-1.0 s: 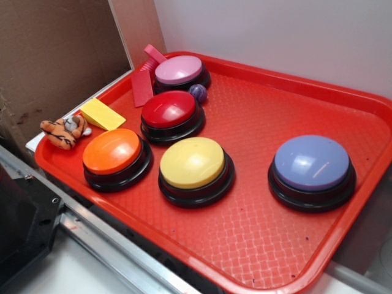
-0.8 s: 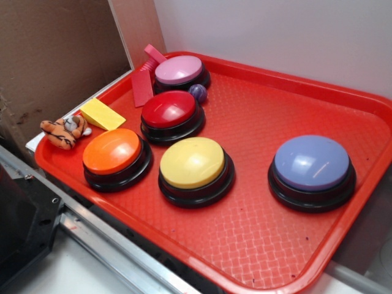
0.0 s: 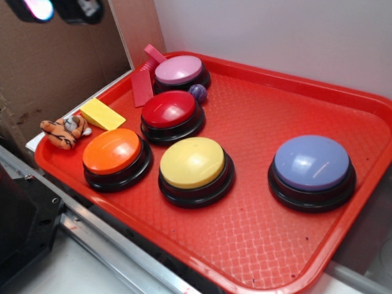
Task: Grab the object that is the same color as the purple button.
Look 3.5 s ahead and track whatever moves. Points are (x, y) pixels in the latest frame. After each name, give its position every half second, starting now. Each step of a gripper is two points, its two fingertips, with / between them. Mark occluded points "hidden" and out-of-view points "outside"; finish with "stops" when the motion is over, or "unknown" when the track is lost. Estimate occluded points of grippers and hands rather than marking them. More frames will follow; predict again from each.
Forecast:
purple marbled ball: (198, 93) (198, 93) (198, 93) (198, 93) (198, 92) (198, 85) (199, 73) (199, 64)
robot's right gripper: (52, 17)/(92, 15) (117, 45)/(162, 37) (153, 60)/(197, 51) (171, 79)/(214, 74) (178, 91)/(220, 88) (187, 96)/(219, 93) (186, 96)/(212, 94) (187, 60)/(213, 60)

